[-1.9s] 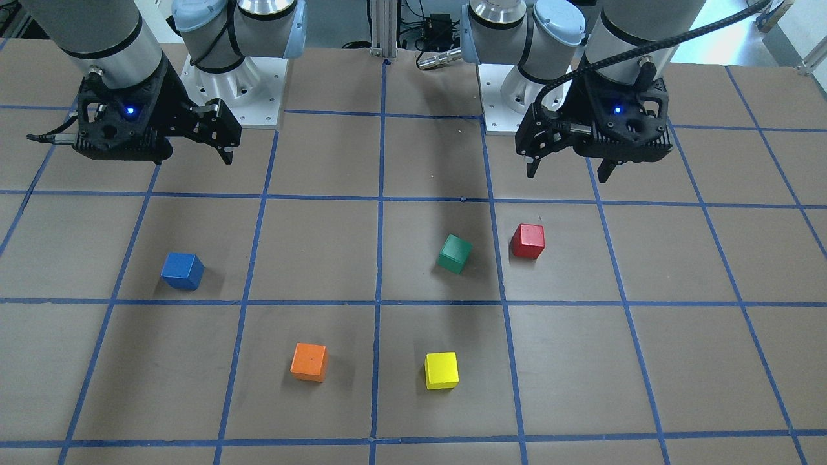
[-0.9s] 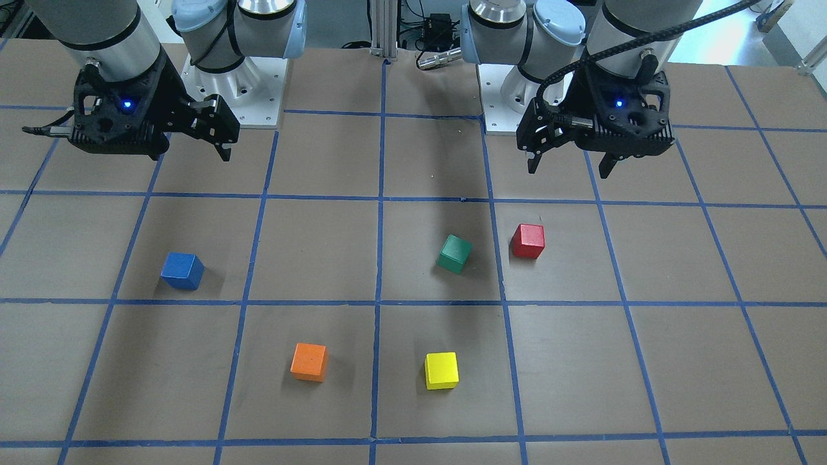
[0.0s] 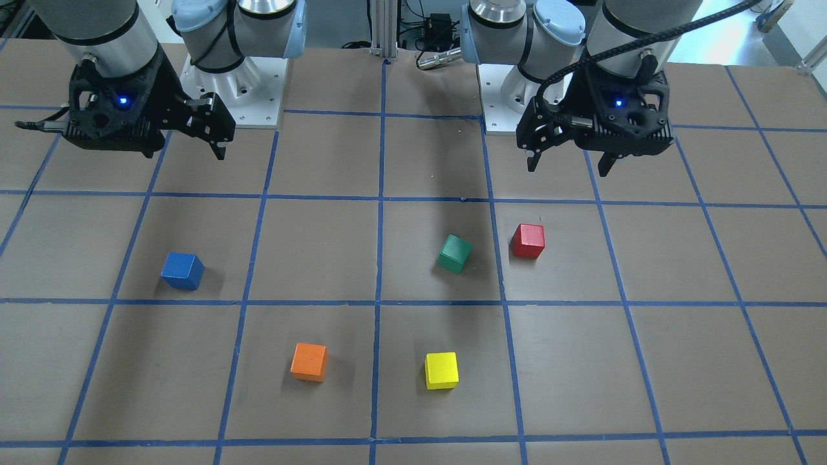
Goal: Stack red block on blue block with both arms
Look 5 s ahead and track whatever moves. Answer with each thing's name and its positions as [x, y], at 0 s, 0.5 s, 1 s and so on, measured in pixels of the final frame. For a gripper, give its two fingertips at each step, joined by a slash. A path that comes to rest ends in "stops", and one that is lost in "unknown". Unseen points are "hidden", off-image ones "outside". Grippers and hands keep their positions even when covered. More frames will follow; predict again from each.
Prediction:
red block: [527, 240] [527, 240] [527, 240] [527, 240] [527, 240] [527, 240] [514, 245] [473, 259] [432, 273] [408, 283] [394, 290]
robot's left gripper: [599, 172]/[534, 168] [597, 171]/[533, 167] [594, 197]/[538, 192] [584, 232]/[538, 227] [555, 238]/[514, 232] [544, 246]/[512, 240] [540, 252]/[515, 247] [509, 259]/[482, 255] [441, 280]/[413, 278] [401, 302]/[373, 302] [393, 303]/[366, 302]

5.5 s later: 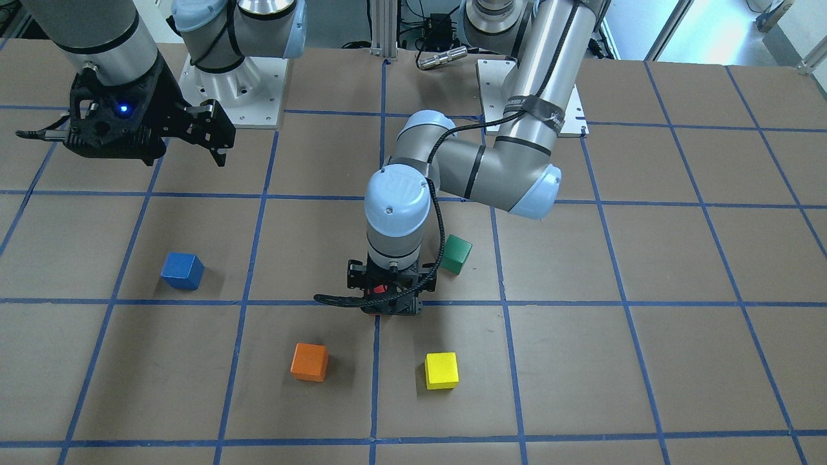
red block: [379, 297] [379, 297] [379, 297] [379, 297] [379, 297] [379, 297] [379, 297] [379, 297] [349, 294] [279, 287] [209, 280]
robot's left gripper: [413, 295]/[370, 294] [490, 261]/[433, 258] [575, 195]/[509, 191] [619, 155]/[553, 156] [618, 171]/[556, 173] stops
robot's right gripper: [221, 162]/[156, 161] [224, 165]/[160, 164] [235, 192]/[170, 192] [310, 246]/[248, 250] [372, 274]/[318, 279] [399, 279]/[350, 284] [403, 284]/[356, 289] [403, 287]/[363, 291] [396, 290]/[369, 292] [350, 288]/[318, 287] [245, 278]/[211, 274]

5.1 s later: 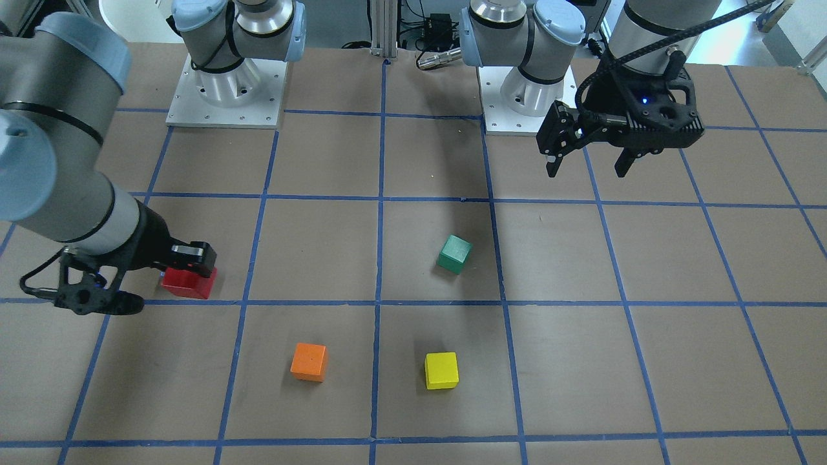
red block: [189, 278] [160, 270] [146, 265] [155, 264] [162, 263] [166, 261] stops
robot's right gripper: [216, 272]/[183, 268] [158, 258]/[125, 256] [168, 265]/[138, 263] [175, 266]/[145, 263] [181, 255]/[152, 253] [185, 253]/[157, 251] [185, 255]/[156, 253] [189, 254]/[148, 251] [178, 248]/[125, 244] [152, 212]/[89, 208] [210, 193]/[144, 187]

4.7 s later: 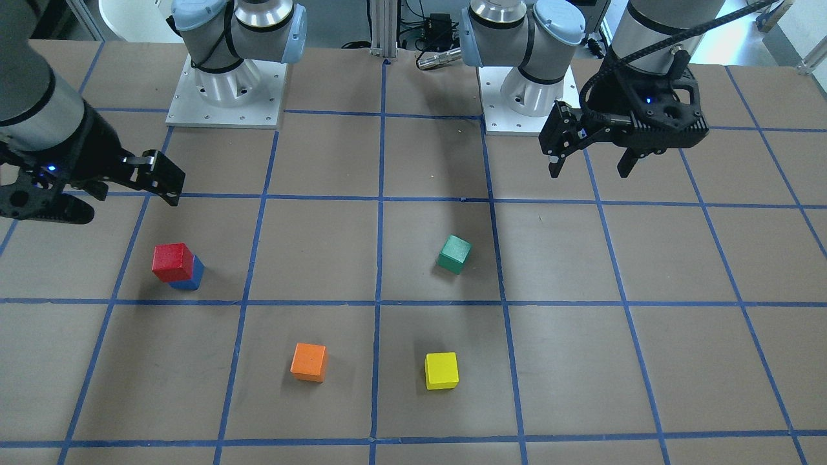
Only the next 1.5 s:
robot's right gripper: [177, 200]/[110, 194] [223, 187]/[156, 182] [231, 162]/[167, 157] [229, 157]/[165, 153]

